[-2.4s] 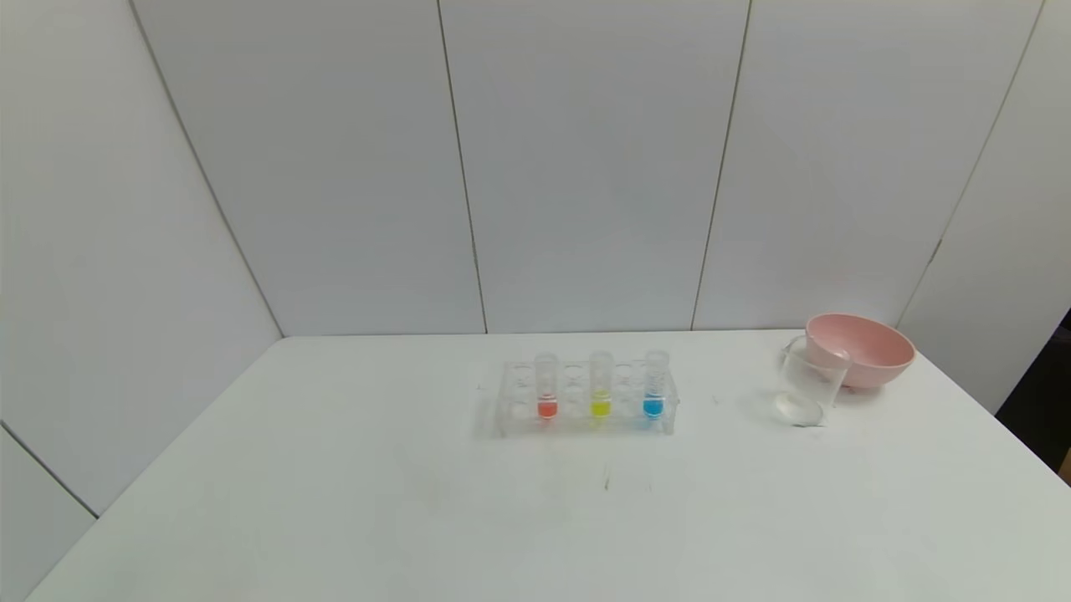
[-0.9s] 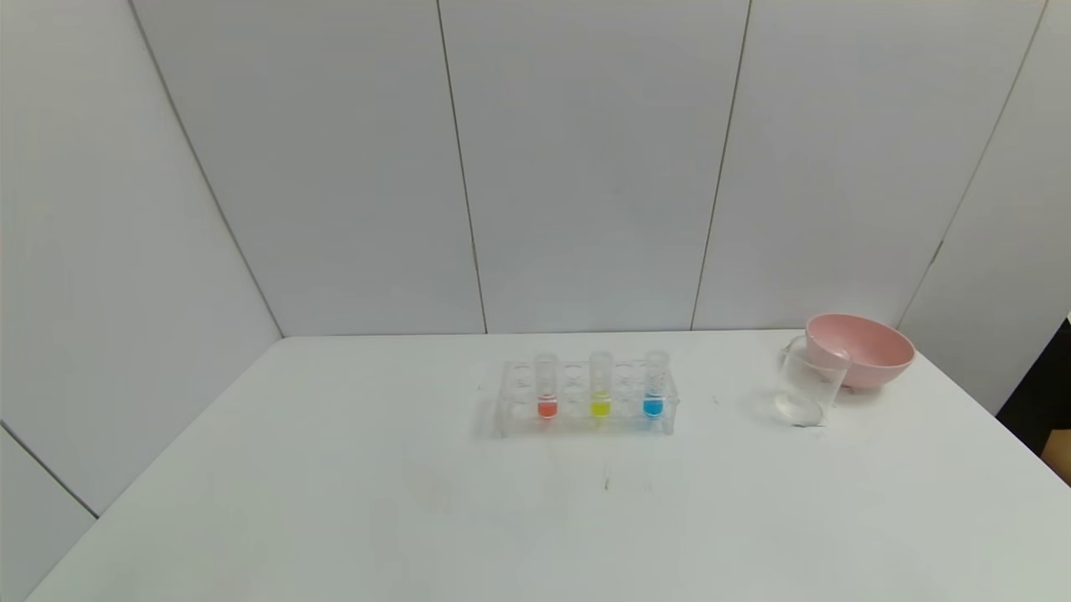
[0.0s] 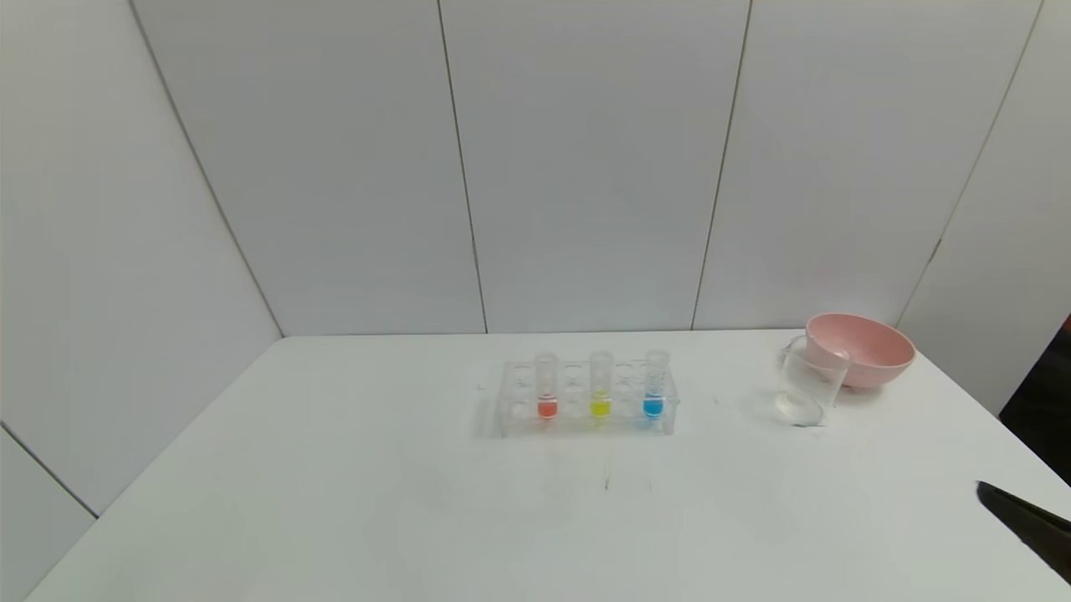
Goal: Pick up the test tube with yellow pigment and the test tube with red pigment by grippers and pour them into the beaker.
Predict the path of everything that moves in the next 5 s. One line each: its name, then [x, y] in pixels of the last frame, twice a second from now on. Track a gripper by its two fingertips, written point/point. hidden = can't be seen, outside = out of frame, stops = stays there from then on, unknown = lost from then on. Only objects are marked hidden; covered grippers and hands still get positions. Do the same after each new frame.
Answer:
robot's right gripper: [984, 489]/outside [830, 468]/[920, 441] [685, 435]/[787, 417] [563, 412]/[662, 395] [503, 401]/[594, 387] [495, 382]/[575, 376] [507, 373]/[578, 369] [508, 376]/[577, 373] [518, 376]/[583, 371] [544, 373]/[563, 371] [544, 373]/[563, 371]

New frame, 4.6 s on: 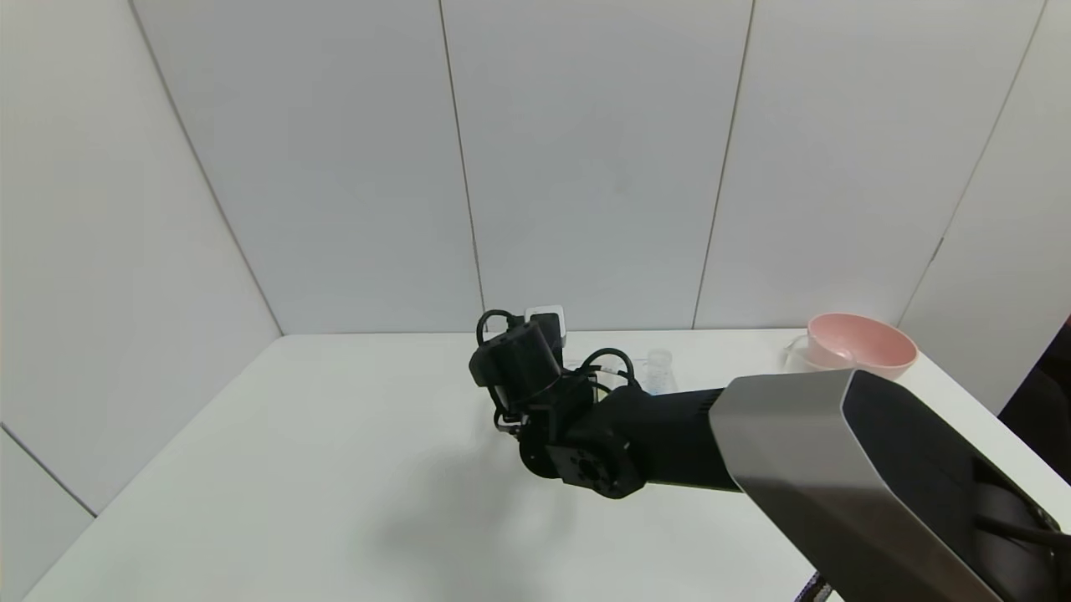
test tube with red pigment: hidden hidden hidden hidden hidden [622, 421] [728, 405] [835, 388] [905, 371] [922, 354] [910, 344]
robot's right gripper: [544, 373]/[562, 371] [544, 372]/[563, 370] [546, 343]/[566, 341] [549, 324]/[570, 322] [549, 358]/[570, 353] [614, 413]/[635, 401] [760, 425]/[775, 411] [867, 392]/[878, 377] [902, 355]/[912, 343] [913, 334]/[923, 322] [899, 343]/[906, 329]

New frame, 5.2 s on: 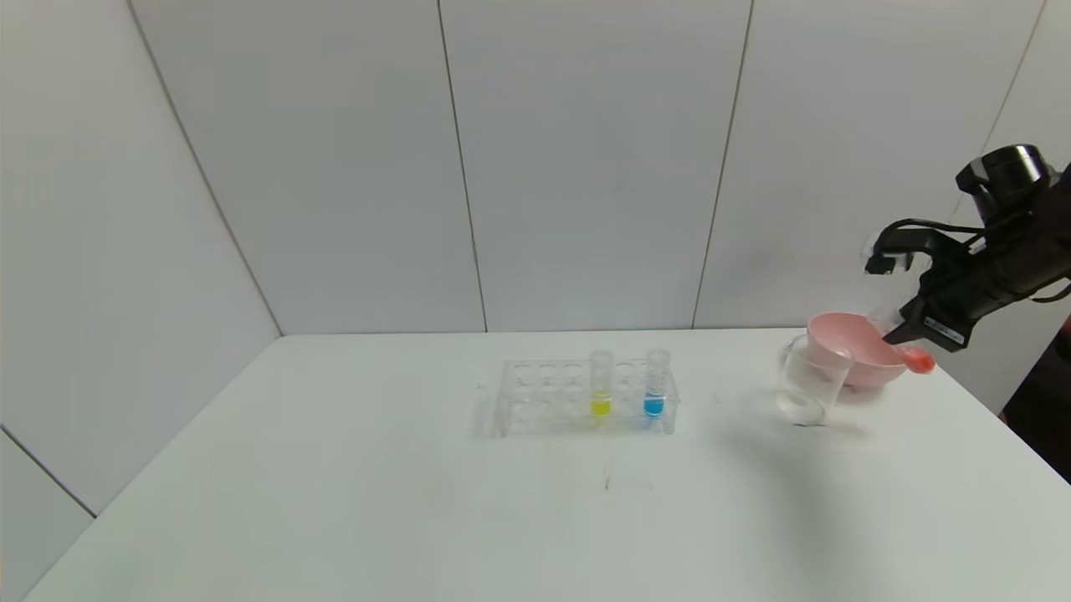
robot's right gripper: [889, 338]/[895, 324] [873, 340]/[877, 324] [869, 339]/[871, 322] [875, 343]/[876, 326] [876, 348]/[875, 330] [872, 351]/[870, 333] [881, 341]/[877, 323] [882, 344]/[877, 325] [892, 341]/[885, 323] [881, 338]/[875, 320] [877, 333]/[872, 315]

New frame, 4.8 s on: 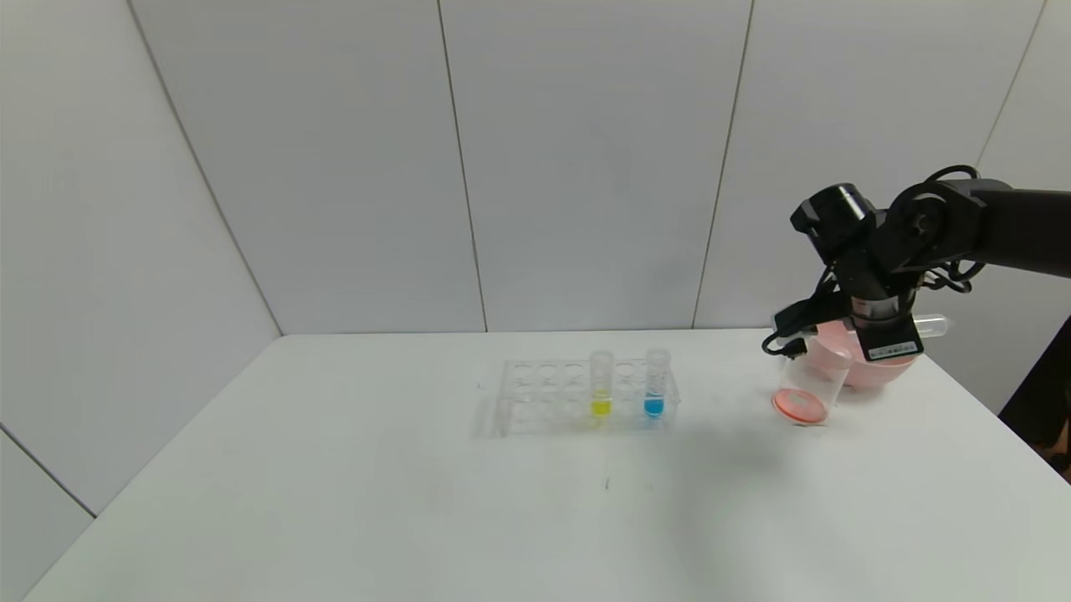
test tube with red pigment: [894, 334] [889, 326] [912, 288] [940, 242] [909, 266] [875, 294] [876, 319] [877, 344] stops
robot's right gripper: [882, 338]/[875, 319] [869, 332]/[868, 314] [905, 297]/[915, 282] [933, 228]/[953, 225] [915, 228]/[935, 228] [874, 279]/[892, 280] [867, 295]/[884, 295] [856, 291]/[901, 294] [849, 271]/[908, 273] [835, 283]/[904, 281] [799, 364]/[883, 351]

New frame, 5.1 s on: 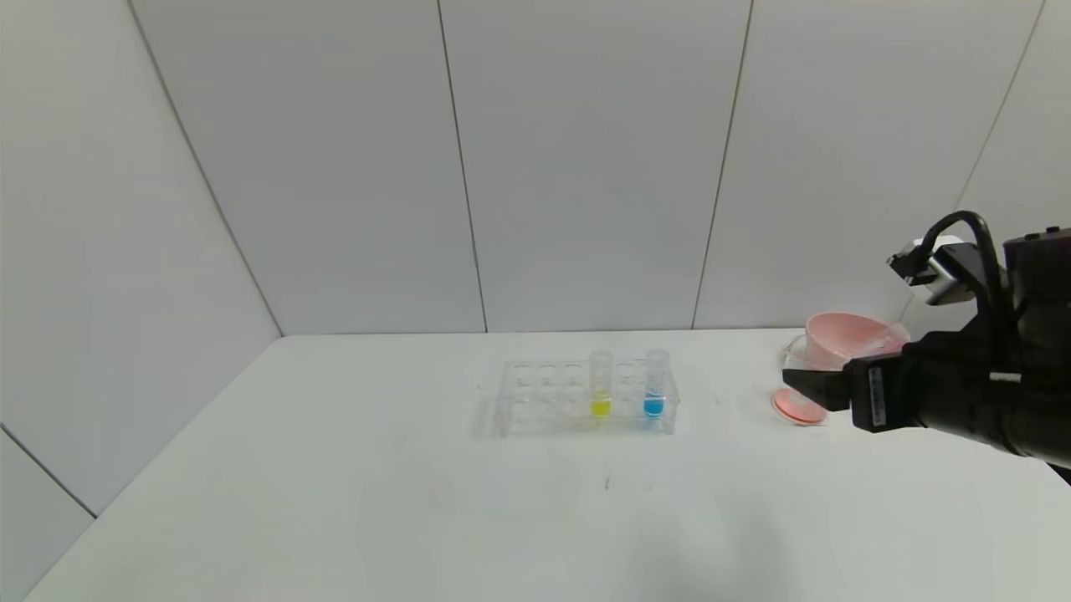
test tube with yellow pigment: [601, 386] [601, 386] [601, 386] hidden hidden hidden hidden hidden hidden [602, 368] [605, 342]
robot's right gripper: [793, 373]/[879, 360] [709, 407]/[808, 399] [597, 400]/[692, 395] [548, 392]/[630, 384] [558, 371]/[629, 369] [560, 368]/[627, 366] [567, 365]/[634, 363] [585, 363]/[616, 362] [593, 367]/[612, 366] [593, 355]/[613, 353] [597, 312]/[619, 311]

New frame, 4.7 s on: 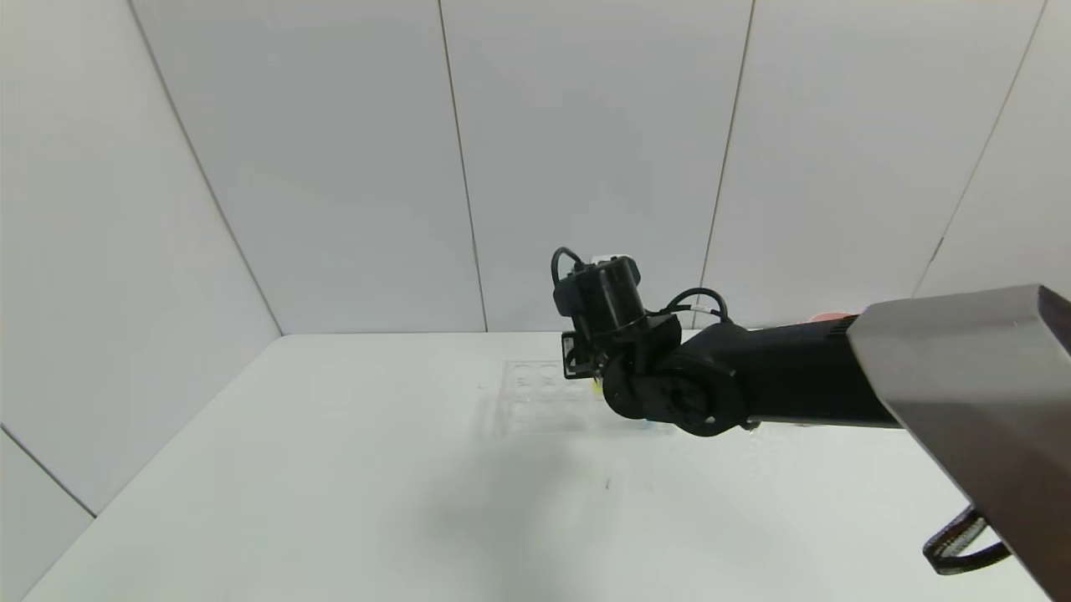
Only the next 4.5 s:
test tube with yellow pigment: [602, 361] [606, 333] [653, 357] [712, 381] [875, 365] [944, 335] [932, 332] [914, 331] [895, 329] [898, 327]
robot's right gripper: [596, 339]/[616, 337] [598, 307]/[620, 306] [606, 324]/[628, 321] [688, 361]/[706, 352] [850, 347]/[863, 336] [922, 321]/[934, 310] [882, 311]/[892, 302] [869, 314]/[878, 305] [872, 322]/[880, 310] [872, 326]/[876, 310]

